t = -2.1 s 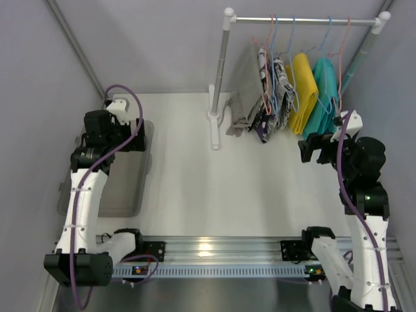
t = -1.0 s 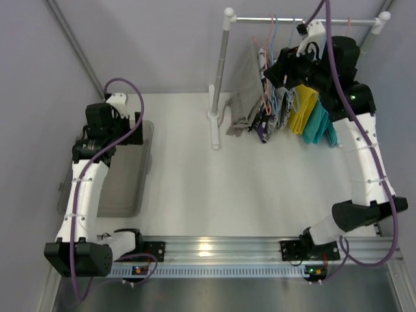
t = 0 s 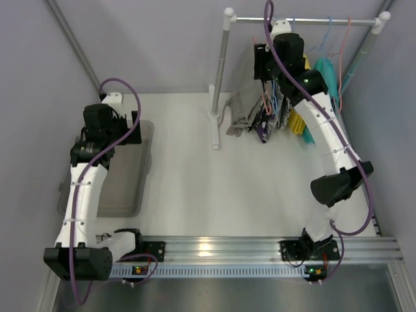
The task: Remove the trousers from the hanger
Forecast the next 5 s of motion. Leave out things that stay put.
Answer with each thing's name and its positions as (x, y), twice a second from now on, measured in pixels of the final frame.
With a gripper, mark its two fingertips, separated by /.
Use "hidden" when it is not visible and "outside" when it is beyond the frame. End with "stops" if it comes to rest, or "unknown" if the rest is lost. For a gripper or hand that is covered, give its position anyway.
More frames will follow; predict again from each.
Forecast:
grey trousers: (246, 93) (246, 93) (246, 93) (247, 93) (246, 93) (253, 91) (258, 82) (263, 90) (265, 93) (263, 96) (262, 95)
pink wire hanger: (265, 68) (265, 68) (265, 68) (264, 68) (262, 67) (271, 59) (279, 56) (287, 67) (290, 73) (286, 75) (283, 74)
robot's left gripper: (114, 132)/(139, 132) (113, 132)/(139, 132) (115, 132)/(140, 131) (116, 130)/(141, 130) (119, 130)/(143, 130) (121, 130)/(146, 130) (132, 122)/(155, 126) (175, 123)/(193, 142) (230, 142)/(241, 161) (247, 127)/(263, 144) (245, 130)/(262, 147)
robot's right gripper: (255, 67)/(267, 66) (252, 72)/(264, 70) (257, 66)/(264, 65) (254, 68)/(259, 68) (255, 67)/(255, 67) (263, 50)/(263, 50) (271, 51)/(271, 51) (278, 60)/(278, 60) (278, 65)/(278, 65) (273, 69)/(273, 69) (272, 62)/(272, 62)

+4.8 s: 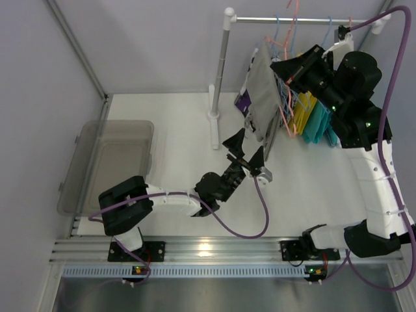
grey trousers: (263, 96) (260, 93) (256, 93) (257, 97) (255, 101) (252, 99) (246, 95) (246, 97) (239, 97) (233, 129) (230, 135)
pink wire hanger: (284, 74) (279, 74) (276, 75) (274, 78) (273, 78) (266, 75) (261, 75) (260, 75) (257, 78) (249, 92) (240, 129)
robot's left gripper: (246, 130)/(263, 146) (247, 128)/(265, 144) (249, 125)/(264, 137) (243, 122)/(245, 123) (219, 119)/(236, 127) (235, 135)/(249, 150) (242, 128)/(255, 141) (240, 125)/(244, 129) (241, 120)/(241, 120) (225, 93)/(225, 93) (212, 58)/(212, 58)
robot's right gripper: (272, 64)/(272, 64) (267, 64)/(267, 64) (264, 66)/(264, 66) (263, 70)/(263, 70) (263, 67)/(263, 67) (254, 63)/(254, 63) (249, 66)/(249, 66) (247, 67)/(247, 67) (244, 69)/(244, 69) (242, 88)/(242, 88) (236, 118)/(236, 118)

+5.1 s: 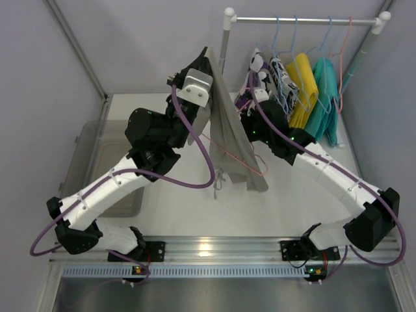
grey trousers: (229, 133) (183, 91) (129, 114) (75, 111) (53, 124) (82, 118) (89, 144) (107, 166) (112, 169) stops
pink wire hanger: (238, 142) (233, 143) (231, 138) (231, 134) (230, 133) (230, 132) (229, 129) (230, 124) (243, 111) (260, 92) (252, 71)
robot's left gripper: (208, 47)/(208, 47) outside (79, 9)/(79, 9) outside (16, 61)/(16, 61) (2, 36)/(2, 36) (45, 92)/(45, 92) (93, 134)/(93, 134) (99, 124)/(122, 123) (86, 110)/(115, 112) (91, 110)/(120, 112)
robot's right gripper: (237, 130)/(237, 130) (233, 141)/(233, 141) (231, 136)/(231, 136) (231, 132)/(231, 132) (231, 131)/(231, 131) (231, 130)/(231, 130) (229, 127)/(229, 127) (231, 123)/(231, 123) (244, 104)/(244, 104) (264, 85)/(264, 85) (254, 56)/(254, 56)

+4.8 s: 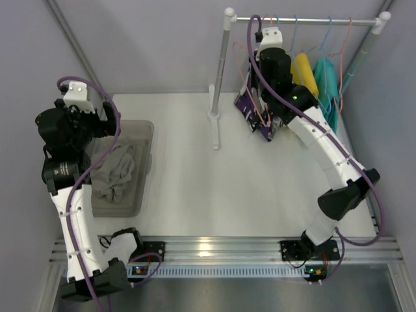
pink wire hanger: (255, 75) (248, 63) (246, 64) (246, 66) (243, 67) stops
purple camouflage trousers: (257, 98) (257, 98) (257, 98) (257, 98) (257, 98) (257, 98) (257, 98) (258, 98) (261, 103) (265, 96) (267, 86)
blue wire hanger: (274, 68) (274, 68) (274, 68) (274, 68) (274, 68) (274, 68) (274, 68) (273, 68) (276, 67) (279, 60) (290, 55)
robot's left gripper: (90, 111)/(119, 113) (91, 108)/(120, 109) (91, 109)/(120, 109) (91, 109)/(120, 109) (94, 109)/(122, 110) (97, 110)/(124, 111) (97, 111)/(125, 112) (98, 111)/(125, 111) (98, 108)/(125, 109) (99, 110)/(126, 111) (95, 105)/(124, 108)
robot's right gripper: (258, 69)/(258, 69) (247, 44)/(247, 44) (243, 47)/(243, 47) (236, 59)/(247, 56) (279, 45)/(296, 44) (271, 66)/(283, 67) (263, 70)/(273, 72) (264, 70)/(264, 70) (267, 67)/(267, 67) (269, 57)/(269, 57) (278, 46)/(278, 46)

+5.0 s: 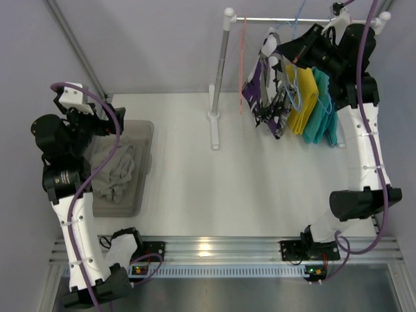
purple camouflage trousers: (267, 85) (277, 100) (282, 109) (282, 116) (283, 120) (284, 120) (284, 119) (287, 120) (288, 120) (288, 121) (291, 120)
blue wire hanger: (291, 55) (303, 69) (309, 77) (308, 80) (308, 83) (309, 82) (309, 82) (310, 86) (311, 86) (311, 88) (312, 92)
robot's left gripper: (95, 104)/(123, 108) (135, 95)/(161, 111) (229, 124)/(249, 148) (253, 136)/(274, 156) (264, 124)/(288, 143) (266, 124)/(289, 142) (261, 129)/(283, 147) (265, 117)/(286, 132) (268, 132)/(289, 150) (267, 124)/(289, 139) (276, 114)/(294, 126)
robot's right gripper: (279, 47)/(279, 47) (289, 60)/(289, 60) (293, 71)/(293, 71) (290, 73)/(290, 73) (289, 73)/(289, 73) (290, 73)/(290, 73) (290, 73)/(290, 73) (293, 76)/(293, 76) (294, 75)/(294, 75) (293, 75)/(293, 75) (291, 83)/(291, 83)

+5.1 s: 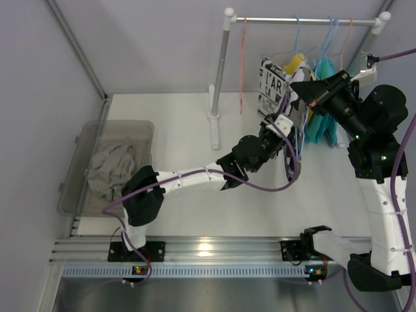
purple camouflage trousers: (292, 120) (284, 117) (280, 108) (281, 88) (277, 91) (233, 100) (161, 82) (66, 133) (59, 195) (109, 174) (113, 170)
blue wire hanger: (312, 93) (311, 100) (309, 105) (313, 94) (312, 96) (306, 106) (308, 116) (306, 119) (298, 120) (296, 113) (300, 107)
robot's left gripper: (283, 115)/(292, 121) (282, 118)/(284, 120) (284, 97)/(286, 98) (285, 67)/(288, 69) (282, 65)/(285, 67) (214, 61)/(217, 64) (132, 38)/(135, 39) (40, 111)/(43, 110) (47, 169)/(50, 168) (104, 144)/(106, 144) (98, 127)/(123, 123)
robot's right gripper: (292, 83)/(292, 83) (296, 95)/(296, 95) (294, 113)/(294, 113) (292, 124)/(292, 124) (296, 124)/(296, 124) (301, 115)/(301, 115) (296, 116)/(296, 116) (291, 117)/(291, 117) (285, 119)/(285, 119) (285, 112)/(285, 112) (290, 106)/(290, 106)

